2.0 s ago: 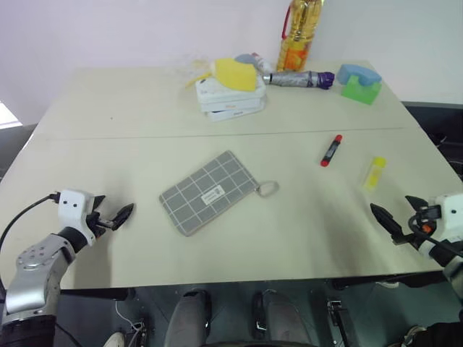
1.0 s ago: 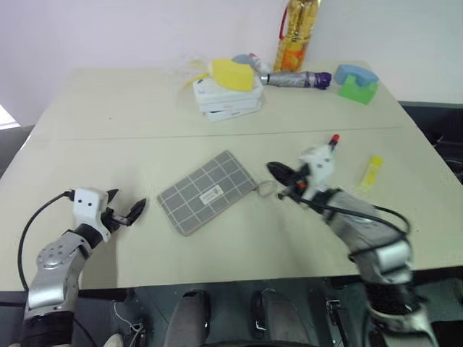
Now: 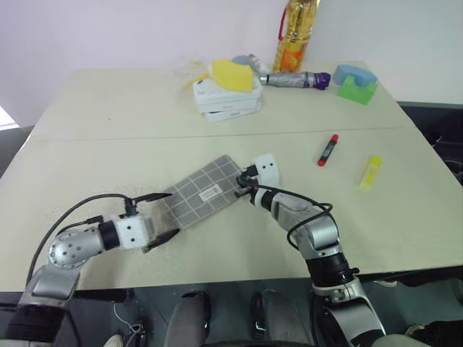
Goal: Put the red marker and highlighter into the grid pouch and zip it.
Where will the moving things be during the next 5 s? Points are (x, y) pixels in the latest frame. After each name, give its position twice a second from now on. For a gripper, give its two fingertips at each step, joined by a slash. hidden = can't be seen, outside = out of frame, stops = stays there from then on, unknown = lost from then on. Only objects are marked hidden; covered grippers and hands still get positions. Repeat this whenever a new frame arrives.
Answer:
gray grid zipper pouch: (205, 193) (205, 193) (210, 186) (218, 182) (225, 182) (236, 171) (260, 160) (266, 155) (255, 153) (247, 154) (248, 153)
left gripper: (173, 194)/(180, 229) (192, 198)/(187, 223) (199, 201)/(196, 206) (206, 198)/(203, 205) (211, 197)/(207, 205) (222, 188)/(220, 196) (243, 173)/(242, 181) (250, 169)/(248, 176) (238, 168)/(239, 173) (231, 168)/(232, 174) (231, 168)/(232, 174)
right gripper: (237, 179)/(242, 175) (237, 179)/(242, 175) (243, 181)/(254, 175) (258, 189)/(280, 175) (267, 183)/(273, 180) (246, 187)/(251, 183) (229, 194)/(234, 192) (232, 191)/(237, 188) (283, 171)/(304, 160) (320, 154)/(335, 153) (329, 150)/(336, 148)

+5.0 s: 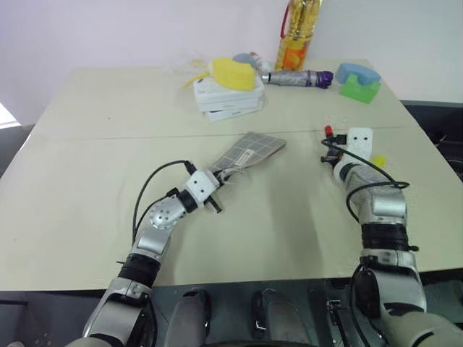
gray grid zipper pouch: (248, 153) (255, 153) (259, 152) (261, 151) (262, 152) (264, 161) (266, 175) (269, 190) (270, 180) (268, 166) (268, 163)
red-capped black marker: (331, 144) (305, 153) (301, 160) (310, 162) (310, 161) (306, 168) (296, 184) (286, 200) hidden hidden hidden
left gripper: (231, 168)/(232, 174) (232, 165)/(235, 170) (236, 165)/(238, 170) (236, 164)/(239, 169) (238, 166)/(241, 170) (238, 172)/(241, 177) (239, 183)/(240, 189) (239, 193)/(239, 200) (240, 187)/(241, 194) (241, 176)/(243, 183) (242, 173)/(244, 180)
right gripper: (329, 150)/(336, 148) (311, 166)/(318, 158) (307, 173)/(315, 165) (316, 175)/(323, 167) (317, 174)/(324, 166) (311, 180)/(317, 172) (297, 193)/(300, 184) (283, 205)/(284, 197) (311, 191)/(325, 184) (354, 172)/(383, 166) (370, 179)/(383, 176)

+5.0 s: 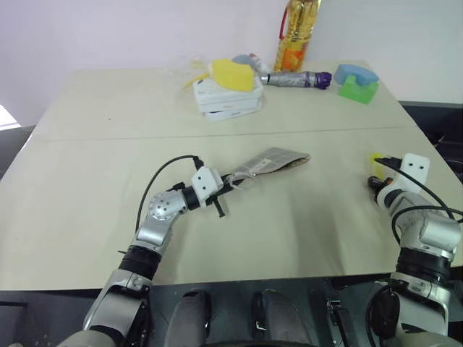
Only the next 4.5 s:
gray grid zipper pouch: (268, 163) (265, 156) (268, 163) (273, 169) (279, 182) (285, 183) (283, 171) (281, 152) (280, 148) (274, 158)
yellow highlighter: (377, 171) (343, 162) (324, 176) (318, 181) (305, 198) (288, 193) hidden hidden hidden hidden
left gripper: (242, 173)/(244, 180) (238, 166)/(241, 171) (240, 171)/(243, 177) (243, 176)/(245, 183) (244, 187)/(246, 194) (249, 187)/(251, 194) (248, 173)/(251, 180) (246, 160)/(250, 167) (245, 158)/(249, 164) (242, 160)/(246, 165)
right gripper: (370, 179)/(383, 176) (344, 175)/(356, 165) (325, 188)/(336, 177) (320, 193)/(330, 182) (313, 209)/(318, 190) (291, 204)/(301, 168) (278, 183)/(295, 155) (254, 171)/(277, 161) (259, 166)/(263, 163) (340, 160)/(342, 157)

